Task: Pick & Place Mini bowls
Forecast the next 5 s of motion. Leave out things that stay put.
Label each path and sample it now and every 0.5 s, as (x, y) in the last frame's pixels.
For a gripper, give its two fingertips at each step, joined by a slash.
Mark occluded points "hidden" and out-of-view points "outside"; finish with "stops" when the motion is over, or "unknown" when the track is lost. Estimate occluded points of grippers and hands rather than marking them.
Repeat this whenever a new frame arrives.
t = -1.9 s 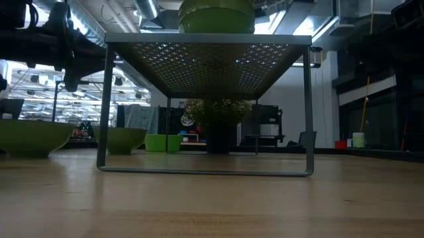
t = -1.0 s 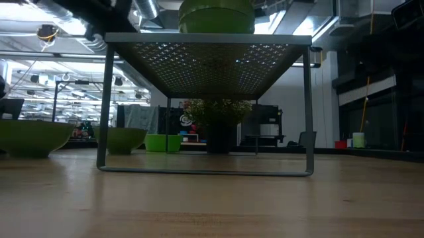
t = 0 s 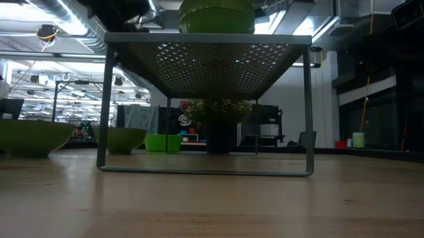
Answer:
bright green mini bowl: (163, 143) (163, 141) (163, 140) (163, 138) (170, 142) (171, 143) (170, 138) (169, 131) (168, 124) (166, 93) hidden
robot's left gripper: (148, 78)/(157, 75) (146, 105)/(156, 101) (140, 123)/(151, 121) (144, 135)/(155, 132) (145, 135)/(155, 132) (145, 140)/(156, 137) (149, 141)/(154, 140) (152, 139)/(152, 139) (154, 120)/(154, 120) (152, 82)/(152, 82) (164, 51)/(164, 51)

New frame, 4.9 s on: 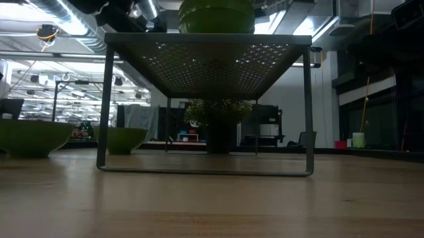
robot's left gripper: (161, 55)/(161, 55) (173, 38)/(173, 38) (193, 31)/(193, 31) (203, 38)/(203, 38) (212, 48)/(212, 48) (203, 60)/(203, 60) (198, 69)/(198, 69) (200, 68)/(201, 67) (189, 46)/(193, 43) (163, 36)/(166, 34) (150, 24)/(154, 22)

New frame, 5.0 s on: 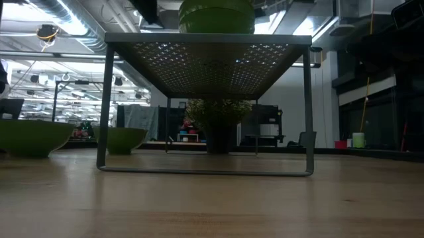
olive green bowl: (120, 140) (120, 140) (120, 140) (120, 140) (120, 140) (120, 140) (121, 140) (122, 140) (123, 137) (121, 120) (122, 89)
robot's left gripper: (150, 24)/(154, 22) (127, 33)/(131, 31) (107, 65)/(112, 65) (129, 94)/(128, 93) (120, 113)/(116, 113) (116, 125)/(112, 125) (119, 130)/(115, 130) (120, 134)/(117, 135) (124, 134)/(124, 134) (129, 113)/(129, 113) (133, 81)/(133, 81)

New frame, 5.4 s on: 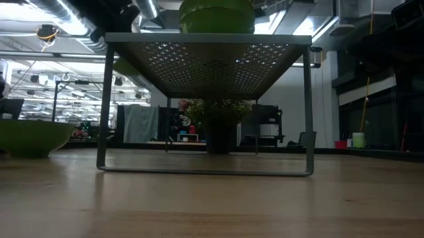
olive green bowl: (132, 59) hidden hidden hidden hidden (195, 3) hidden hidden (211, 3) (213, 4) (217, 5)
robot's left gripper: (140, 51)/(140, 51) (143, 38)/(143, 38) (150, 42)/(150, 42) (164, 20)/(164, 20) (179, 1)/(179, 1) outside outside outside outside outside outside

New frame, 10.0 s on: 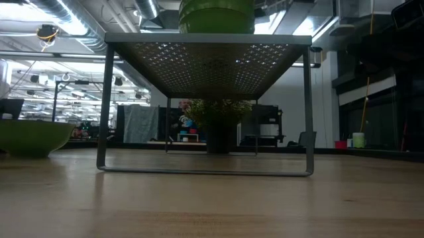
bright green mini bowl: hidden hidden (9, 9) hidden hidden hidden (202, 5) (202, 5) (201, 5) hidden hidden
robot's left gripper: outside outside outside outside outside outside outside (207, 8)/(207, 8) (208, 33)/(208, 33) (209, 36)/(209, 36) (208, 46)/(208, 46)

